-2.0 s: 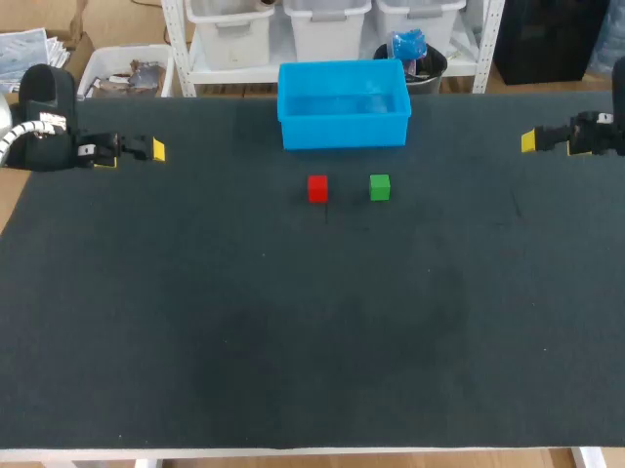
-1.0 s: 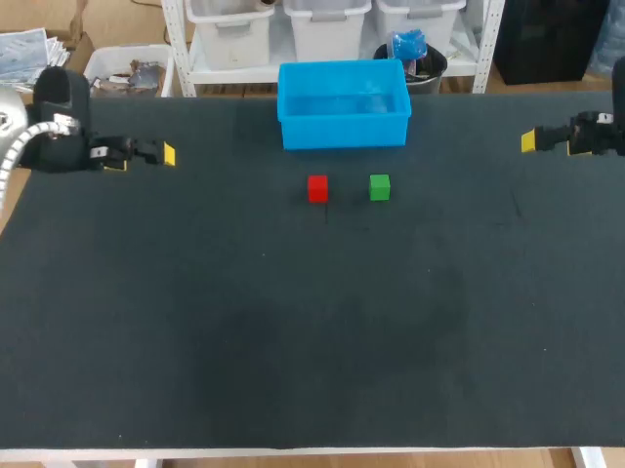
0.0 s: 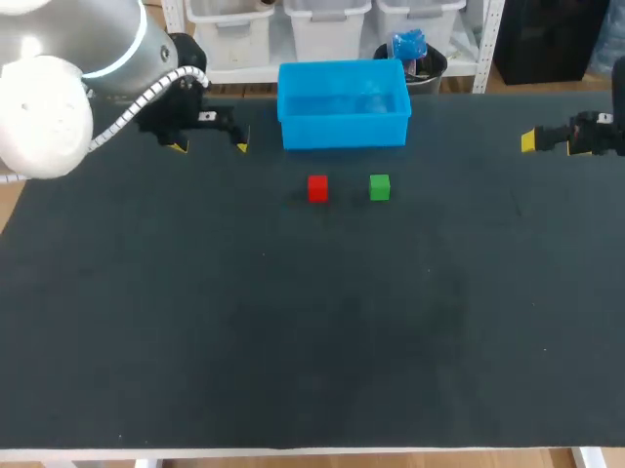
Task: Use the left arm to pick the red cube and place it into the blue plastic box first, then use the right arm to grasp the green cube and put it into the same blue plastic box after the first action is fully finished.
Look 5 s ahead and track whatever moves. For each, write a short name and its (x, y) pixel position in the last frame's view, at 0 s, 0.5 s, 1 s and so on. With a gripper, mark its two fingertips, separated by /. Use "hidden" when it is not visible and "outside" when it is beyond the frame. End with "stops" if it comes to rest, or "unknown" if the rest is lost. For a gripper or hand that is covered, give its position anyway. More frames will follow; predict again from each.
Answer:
red cube: (317, 189) (317, 189) (317, 189) (317, 189) (317, 189) (317, 189) (317, 189) (318, 189) (319, 187) (319, 175) (311, 125)
left gripper: (246, 150)/(186, 151) (272, 155)/(213, 157) (310, 152)/(252, 153) (323, 155)/(266, 156) (336, 167)/(279, 170) (344, 178)/(288, 183) (344, 189)/(289, 193) (342, 196)/(293, 199) (335, 196)/(302, 198) (329, 186)/(308, 186) (323, 138)/(301, 137)

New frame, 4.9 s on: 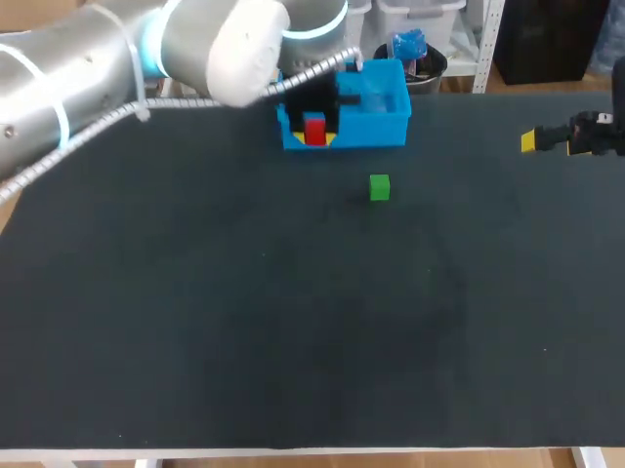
red cube: (315, 132) (295, 97) (279, 102) (278, 105) (288, 94) (303, 82) (308, 78) (312, 79) (315, 84) (318, 94) (321, 113)
left gripper: (327, 145)/(305, 144) (308, 110)/(286, 106) (292, 111)/(271, 109) (291, 112)/(270, 111) (300, 100)/(279, 102) (313, 89)/(293, 91) (318, 85)/(298, 87) (322, 86)/(302, 88) (325, 90)/(305, 92) (329, 99)/(309, 100) (339, 101)/(303, 93)

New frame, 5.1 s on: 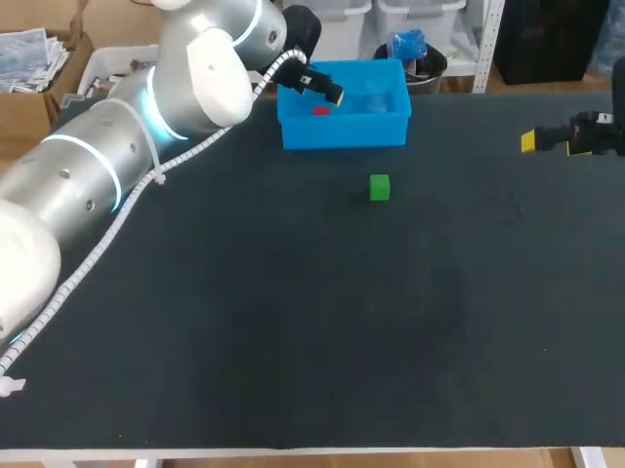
left gripper: (341, 101)/(302, 92) (342, 81)/(298, 68) (325, 85)/(280, 70) (279, 118)/(239, 98) (232, 152)/(197, 126) (218, 159)/(184, 132) (211, 159)/(178, 132) stops
right gripper: (522, 143)/(568, 149) (522, 143)/(568, 149) (522, 143)/(568, 149) (522, 143)/(568, 149) (522, 143)/(568, 149) (510, 143)/(556, 150) (493, 142)/(541, 150) (432, 153)/(485, 154) (413, 158)/(469, 155) (394, 159)/(450, 156) (372, 159)/(428, 157)

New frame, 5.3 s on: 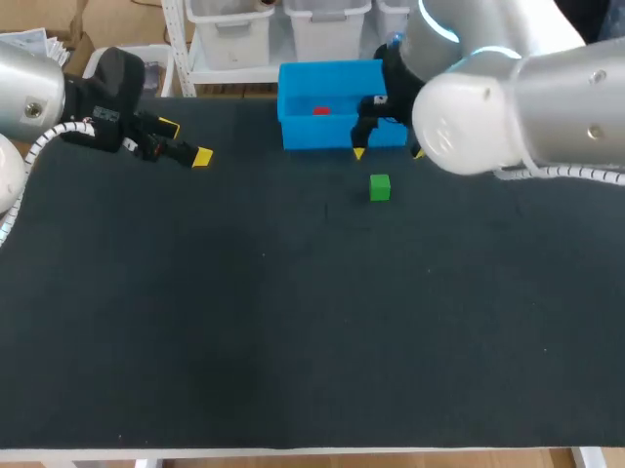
green cube: (380, 187) (380, 187) (380, 187) (380, 187) (380, 187) (380, 187) (384, 188) (387, 180) (388, 155) (388, 127) (388, 118)
right gripper: (358, 160)/(415, 158) (356, 153)/(410, 154) (360, 166)/(416, 162) (359, 173)/(415, 169) (358, 184)/(414, 180) (361, 192)/(408, 188) (372, 192)/(398, 191) (377, 185)/(397, 183) (377, 160)/(398, 158) (376, 130)/(398, 129) (376, 121)/(398, 120)

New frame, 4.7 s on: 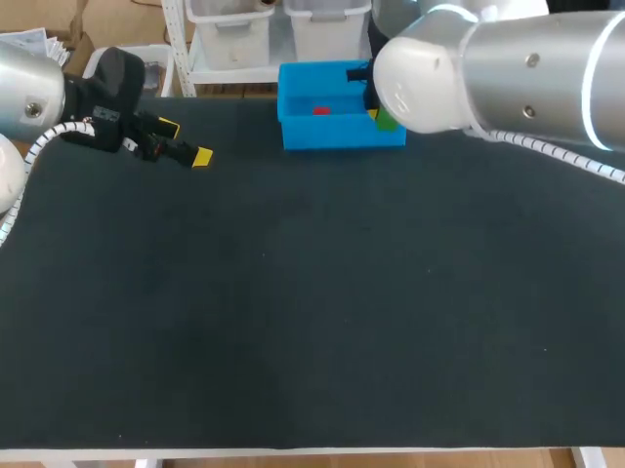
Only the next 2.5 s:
right gripper: (376, 120)/(398, 119) (375, 117)/(397, 116) (372, 105)/(394, 105) (371, 97)/(393, 97) (373, 93)/(395, 93) (371, 97)/(393, 99)

